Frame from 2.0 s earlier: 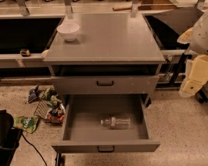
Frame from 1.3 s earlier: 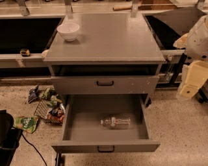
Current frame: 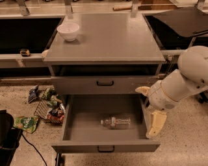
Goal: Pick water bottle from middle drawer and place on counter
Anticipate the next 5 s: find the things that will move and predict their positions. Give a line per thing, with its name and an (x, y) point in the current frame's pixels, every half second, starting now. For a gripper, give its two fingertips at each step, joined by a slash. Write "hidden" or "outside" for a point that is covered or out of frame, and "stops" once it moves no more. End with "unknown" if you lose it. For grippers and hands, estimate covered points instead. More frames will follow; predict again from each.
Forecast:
robot gripper with yellow fingers: (136, 90)/(148, 137) (134, 91)/(144, 133) (131, 93)/(139, 130) (128, 95)/(133, 128) (126, 97)/(130, 129) (122, 100)/(126, 130) (116, 104)/(121, 133) (113, 107)/(116, 135) (112, 112)/(114, 134) (112, 117)/(113, 132) (112, 118)/(112, 130)

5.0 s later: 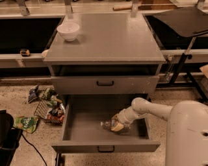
clear plastic water bottle: (116, 125) (119, 117) (126, 111) (132, 107) (137, 102) (143, 96) (152, 87) (151, 83) (150, 61) (146, 39) (140, 33)
robot gripper with yellow fingers: (112, 118)/(112, 130) (115, 112)/(116, 123) (123, 105)/(124, 118) (127, 100)/(129, 114) (132, 95)/(134, 109) (138, 88)/(140, 104) (147, 77)/(150, 95) (146, 74)/(149, 92) (144, 51)/(147, 70) (141, 29)/(144, 49) (136, 23)/(137, 43)

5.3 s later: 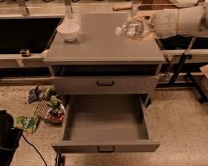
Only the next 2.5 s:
clear plastic water bottle: (136, 29) (131, 34) (126, 40) (124, 43) (125, 44) (127, 45)
robot gripper with yellow fingers: (132, 19)/(133, 39) (127, 25)/(128, 43) (122, 32)/(123, 48) (119, 36)/(121, 51) (120, 37)/(121, 51) (121, 37)/(122, 51)

